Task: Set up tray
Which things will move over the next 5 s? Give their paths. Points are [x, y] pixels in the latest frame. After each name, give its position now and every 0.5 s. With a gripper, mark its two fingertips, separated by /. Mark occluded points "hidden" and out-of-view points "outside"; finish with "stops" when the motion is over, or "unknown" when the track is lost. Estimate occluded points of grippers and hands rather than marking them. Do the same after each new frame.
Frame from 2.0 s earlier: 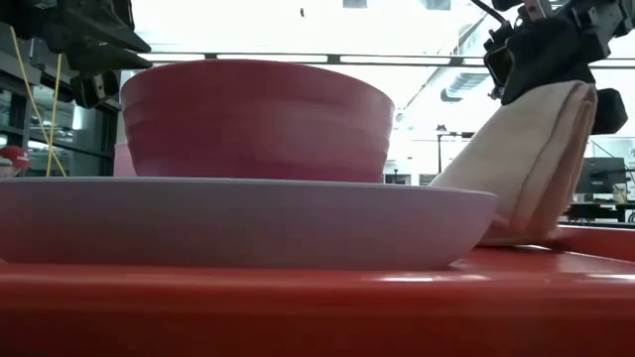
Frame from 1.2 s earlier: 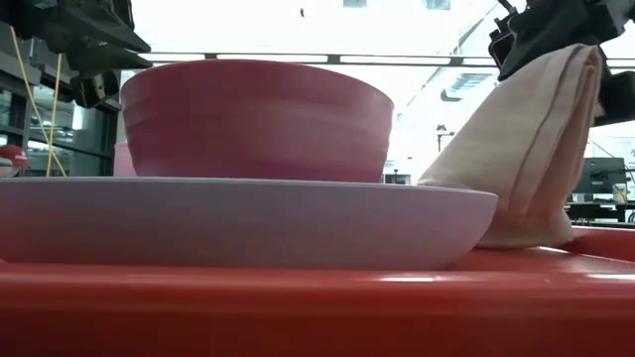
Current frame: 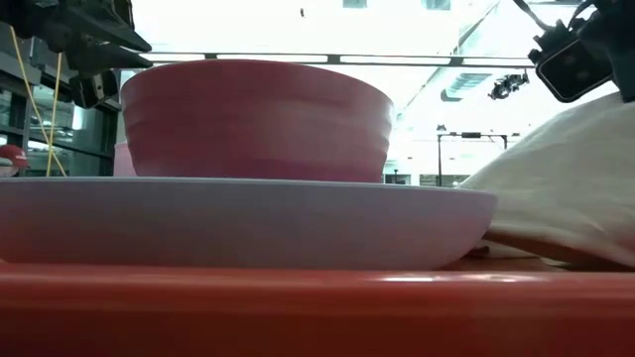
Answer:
beige cloth napkin: [593, 190] [597, 196] [585, 198] [582, 223] [572, 229] [572, 230] [575, 233] [577, 235] [575, 234] [574, 238] [568, 245]
robot's right gripper: outside outside [597, 100]/[597, 100] outside [562, 182]/[562, 182] outside outside outside [633, 179]/outside outside outside

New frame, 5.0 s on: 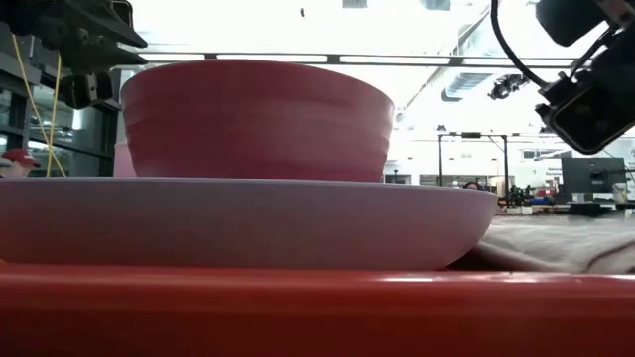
robot's right gripper: outside outside [573, 93]/[573, 94] [611, 97]/[611, 97] [601, 83]/[601, 83] [592, 159]/[592, 159] [619, 250]/[619, 250] [600, 275]/[600, 275] [577, 272]/[577, 272] [569, 178]/[569, 178] [540, 125]/[540, 125]

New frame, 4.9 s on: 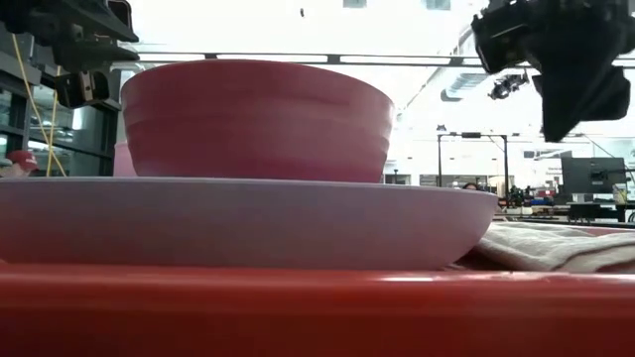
robot's left gripper: [135, 59]/[133, 40] [134, 61]/[133, 42] [133, 65]/[131, 46] [136, 67]/[135, 49] [138, 68]/[138, 50] [139, 69]/[138, 51] [134, 79]/[134, 62] [136, 80]/[136, 63] [133, 85]/[134, 69] [130, 91]/[131, 75] [130, 92]/[130, 76]
robot's right gripper: [551, 135]/[551, 135] [532, 119]/[532, 119] [511, 126]/[511, 126] [510, 125]/[510, 125] [566, 129]/[566, 129] [573, 129]/[574, 129] [609, 161]/[623, 165] [561, 166]/[594, 174] [568, 186]/[604, 191] [573, 204]/[610, 206] [592, 205]/[631, 206]

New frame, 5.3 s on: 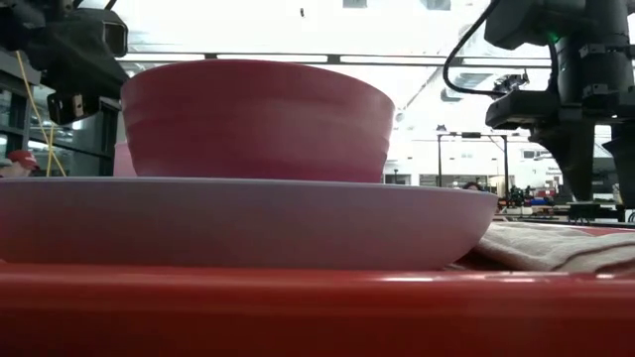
blue-grey fork: hidden hidden hidden hidden hidden hidden [595, 223] [578, 189] [568, 152] [564, 143] [565, 175]
robot's left gripper: [129, 98]/[129, 83] [123, 101]/[123, 86] [112, 107]/[111, 92] [109, 108]/[108, 93] stops
robot's right gripper: [584, 204]/[625, 206] [582, 229]/[621, 228] [582, 250]/[617, 247] [594, 259]/[626, 258] [603, 258]/[613, 257] [604, 258]/[605, 258] [570, 238]/[571, 238] [562, 201]/[562, 201] [520, 151]/[520, 151] [492, 175]/[492, 175] [519, 192]/[519, 192]

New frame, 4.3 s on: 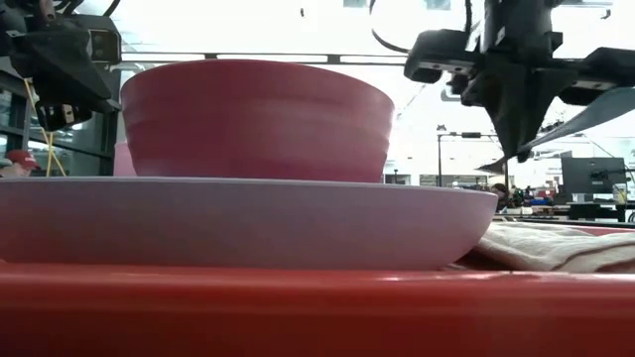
blue-grey fork: [564, 130] [564, 162] [565, 194] [566, 222] [568, 230] [570, 236] stops
robot's right gripper: [512, 159]/[512, 159] [510, 186]/[510, 186] [508, 213]/[508, 213] [510, 230]/[510, 230] [496, 231]/[498, 231] [498, 228]/[514, 231] [502, 220]/[511, 222] [517, 184]/[523, 185] [561, 148]/[565, 148] [512, 154]/[515, 155] [498, 160]/[502, 160]

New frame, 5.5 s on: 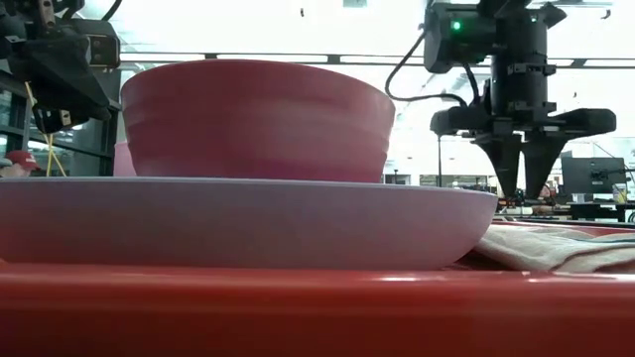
blue-grey spoon: hidden hidden hidden hidden hidden hidden [544, 217] [509, 185] [502, 155] [498, 152] [493, 156]
robot's right gripper: [510, 200]/[527, 200] [496, 202]/[518, 202] [537, 203]/[560, 197] [562, 245]/[585, 239] [567, 251]/[579, 248] [574, 250]/[575, 249] [554, 230]/[555, 230] [514, 194]/[514, 194] [490, 162]/[490, 162] [482, 149]/[482, 149] [450, 175]/[450, 175]

